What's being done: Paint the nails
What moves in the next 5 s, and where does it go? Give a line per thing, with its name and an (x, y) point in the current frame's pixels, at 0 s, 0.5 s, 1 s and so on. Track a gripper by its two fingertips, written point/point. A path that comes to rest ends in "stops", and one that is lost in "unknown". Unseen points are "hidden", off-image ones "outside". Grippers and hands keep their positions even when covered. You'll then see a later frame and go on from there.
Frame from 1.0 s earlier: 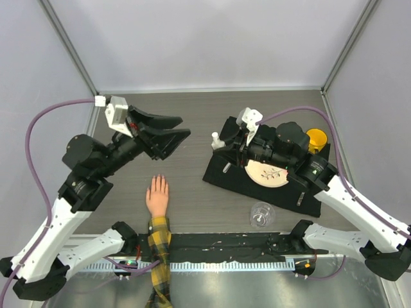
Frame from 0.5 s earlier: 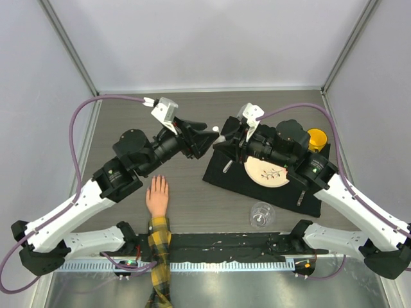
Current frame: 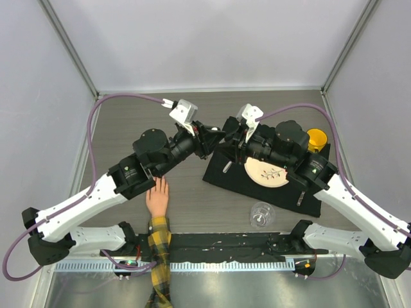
clear nail polish bottle with white cap: (218, 136) (221, 161) (215, 164) (214, 140) (216, 133) (219, 128) (213, 144) (214, 146) (215, 144) stops
robot's left gripper: (221, 129)/(225, 132) (230, 170)/(228, 173) (212, 139)/(211, 158) (190, 113)/(200, 121) (204, 114)/(215, 122) (216, 122)/(221, 125) (225, 135)/(224, 137) (215, 130)/(211, 141) (188, 120)/(195, 133) (208, 127)/(220, 136) (206, 128)/(218, 138)
robot's right gripper: (214, 146)/(217, 141) (215, 181)/(213, 174) (212, 172)/(212, 165) (211, 145)/(214, 140) (211, 140)/(215, 135) (213, 138)/(216, 134) (212, 149)/(215, 143) (208, 156)/(209, 151) (213, 148)/(216, 143) (211, 149)/(214, 144) (211, 151)/(214, 146)

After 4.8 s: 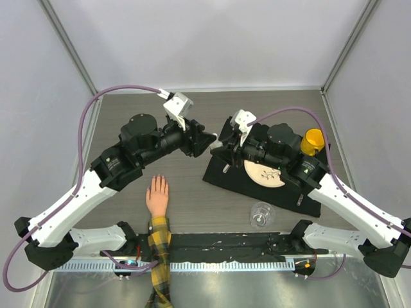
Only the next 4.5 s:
clear nail polish bottle with white cap: (216, 142) (217, 146) (215, 147) (212, 148) (205, 144) hidden hidden hidden hidden (191, 130)
robot's left gripper: (204, 127)/(215, 135) (210, 134)/(218, 142) (216, 141)/(218, 142) (214, 140)/(216, 142) (202, 134)/(205, 135) (183, 125)/(186, 125) (188, 123)/(190, 122) (187, 124)/(189, 124) (182, 127)/(192, 123) (175, 103)/(197, 98)
robot's right gripper: (212, 150)/(215, 145) (211, 152)/(214, 147) (210, 154)/(213, 149) (209, 157)/(215, 145) (227, 163)/(240, 148) (252, 172)/(267, 160) (261, 175)/(276, 164) (261, 175)/(276, 164) (260, 176)/(276, 165) (282, 156)/(307, 155)

